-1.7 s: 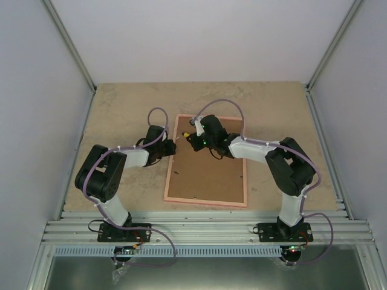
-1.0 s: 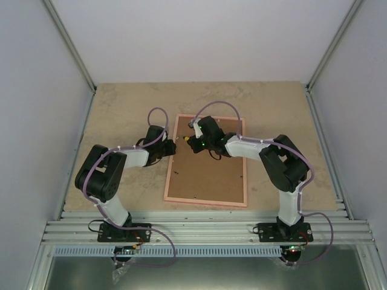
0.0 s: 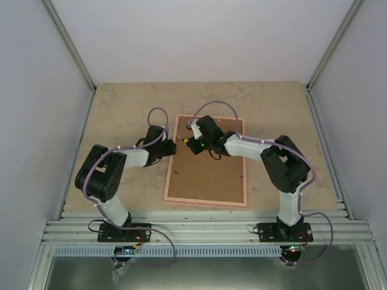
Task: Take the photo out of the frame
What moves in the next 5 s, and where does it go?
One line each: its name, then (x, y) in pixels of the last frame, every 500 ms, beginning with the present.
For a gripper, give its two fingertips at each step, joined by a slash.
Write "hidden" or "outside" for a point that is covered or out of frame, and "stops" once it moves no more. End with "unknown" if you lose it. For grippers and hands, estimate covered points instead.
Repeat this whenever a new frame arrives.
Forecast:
pink wooden picture frame: (208, 159) (208, 159) (208, 159) (204, 158) (202, 157) (201, 156) (201, 156) (201, 156) (202, 156) (208, 152) (212, 150)
yellow-handled screwdriver: (186, 141) (188, 142) (191, 143) (207, 141) (216, 144) stops
robot's left gripper: (173, 147)/(176, 147) (173, 147)/(175, 147) (173, 147)/(175, 147) (166, 155)/(169, 154) (166, 167)/(169, 164) (153, 151)/(165, 144) (164, 122)/(179, 123) (161, 122)/(173, 125) (167, 124)/(173, 125) (166, 129)/(170, 129) (163, 143)/(167, 142)
robot's right gripper: (188, 144)/(190, 143) (190, 145)/(193, 143) (193, 146)/(196, 145) (208, 145)/(211, 143) (219, 149)/(222, 148) stops

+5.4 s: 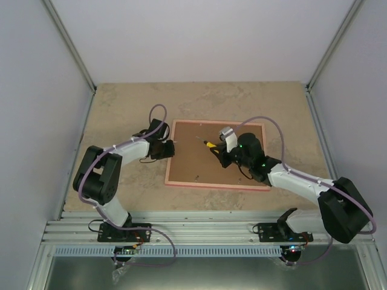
yellow-handled screwdriver: (209, 144) (199, 146) (191, 146) (188, 144) (188, 143) (188, 143) (187, 144) (186, 144) (188, 146) stops
robot's right gripper: (211, 149)/(214, 147) (200, 152)/(202, 150) (192, 148)/(194, 147) (190, 147)/(192, 146) (189, 146)/(192, 144) (190, 147)/(192, 145) (188, 146)/(190, 144) (188, 148)/(190, 146) (190, 150)/(192, 148) (192, 151)/(195, 149) (189, 151)/(191, 149)

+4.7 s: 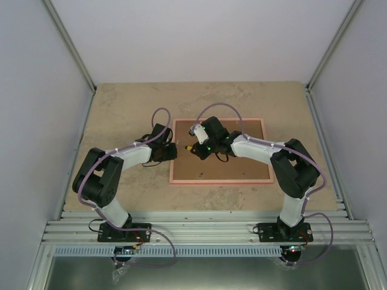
pink wooden picture frame: (220, 151) (220, 151) (220, 151) (220, 151) (218, 151) (211, 152) (205, 148) stops
yellow-handled screwdriver: (190, 148) (187, 147) (187, 146) (189, 144) (195, 144) (211, 142) (217, 144) stops
robot's left gripper: (172, 154)/(175, 154) (172, 154)/(175, 154) (172, 154)/(175, 154) (172, 154)/(175, 154) (172, 154)/(175, 154) (166, 164)/(169, 163) (168, 173)/(171, 171) (158, 158)/(168, 151) (161, 130)/(175, 129) (157, 128)/(170, 128) (158, 136)/(169, 135)
robot's right gripper: (191, 151)/(194, 149) (187, 148)/(190, 147) (188, 149)/(191, 147) (190, 148)/(193, 146) (193, 147)/(196, 145) (212, 145)/(215, 144) (219, 148)/(222, 146) stops

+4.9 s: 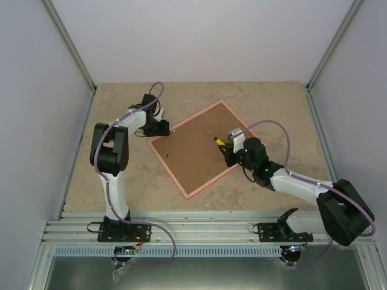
pink wooden picture frame: (204, 148) (209, 153) (213, 159) (210, 152) stops
yellow-handled screwdriver: (219, 142) (218, 143) (214, 145) (208, 148) (195, 159) (191, 162) (189, 162) stops
robot's left gripper: (158, 135)/(169, 134) (160, 145)/(170, 144) (163, 156)/(170, 156) (164, 165)/(169, 163) (167, 172)/(171, 170) (164, 168)/(172, 165) (167, 167)/(172, 165) stops
robot's right gripper: (220, 146)/(223, 145) (219, 147)/(222, 145) (215, 149)/(218, 148) (209, 152)/(212, 150) (196, 163)/(198, 160) (193, 169)/(195, 166) (190, 165)/(193, 163) (189, 164)/(191, 162) (188, 165)/(190, 163) stops

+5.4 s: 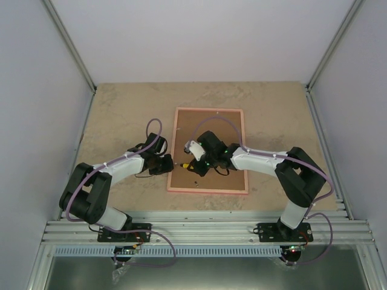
yellow-handled screwdriver: (186, 166) (189, 167) (189, 166) (186, 163) (187, 164) (189, 163) (186, 165) (186, 166) (187, 165) (191, 165) (200, 160)
robot's left gripper: (170, 168)/(172, 167) (169, 168)/(172, 167) (169, 168)/(172, 167) (169, 168)/(172, 167) (169, 168)/(172, 167) (169, 168)/(172, 167) (169, 168)/(172, 167) (169, 168)/(172, 167) (169, 168)/(172, 167) (169, 168)/(172, 167) (169, 150)/(177, 148)
robot's right gripper: (188, 169)/(190, 167) (192, 170)/(194, 168) (193, 170)/(195, 168) (188, 166)/(190, 164) (189, 167)/(191, 165) (191, 166)/(194, 164) (188, 169)/(191, 166) (188, 170)/(190, 168) (189, 168)/(192, 166) (191, 169)/(194, 166) (204, 162)/(207, 160)

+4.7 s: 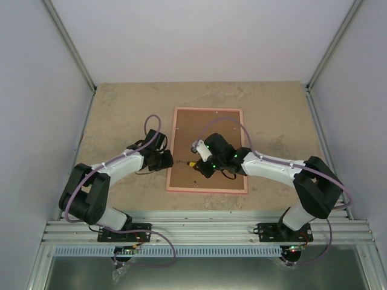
pink wooden picture frame: (208, 151) (208, 151) (208, 152) (209, 153) (212, 160) (213, 163) stops
yellow-handled screwdriver: (192, 164) (207, 157) (206, 154) (204, 150) (197, 144) (193, 143) stops
robot's left gripper: (167, 164)/(173, 162) (167, 142)/(176, 140) (170, 137)/(176, 136) (172, 141)/(174, 140) (175, 147)/(177, 147) stops
robot's right gripper: (195, 167)/(197, 165) (209, 160)/(212, 158) (208, 159)/(211, 157) (206, 155)/(208, 152) (198, 147)/(200, 145) (195, 146)/(197, 144) (193, 146)/(195, 144) (193, 147)/(196, 145) (195, 147)/(198, 145) (196, 149)/(198, 147) (192, 148)/(195, 147)

